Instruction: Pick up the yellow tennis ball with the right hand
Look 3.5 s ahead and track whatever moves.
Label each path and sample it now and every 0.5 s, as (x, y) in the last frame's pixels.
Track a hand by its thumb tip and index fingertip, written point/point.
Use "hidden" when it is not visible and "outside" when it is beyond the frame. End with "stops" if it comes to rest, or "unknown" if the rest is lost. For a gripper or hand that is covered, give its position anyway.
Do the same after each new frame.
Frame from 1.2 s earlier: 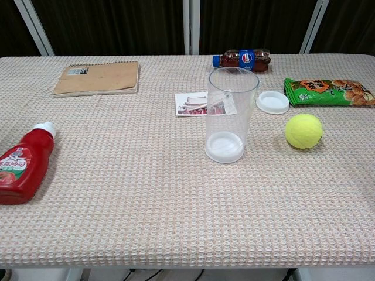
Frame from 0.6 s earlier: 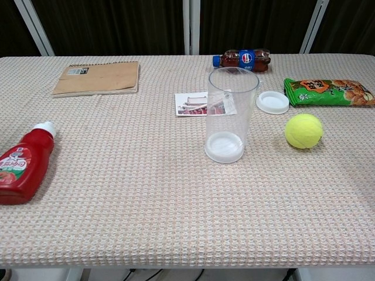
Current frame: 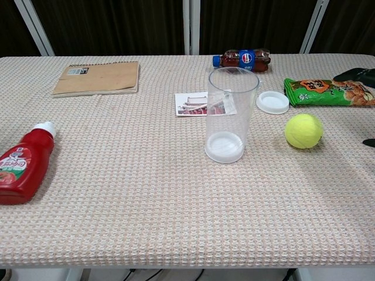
yellow tennis ball: (304, 131) (304, 131) (306, 128) (302, 48) (259, 48) (242, 77) (235, 107) (227, 138)
five-fingered robot hand: (363, 142)/(333, 79) (319, 150)/(292, 97) (315, 143)/(294, 115) (308, 72)/(291, 35) (268, 73)/(246, 35) outside outside outside

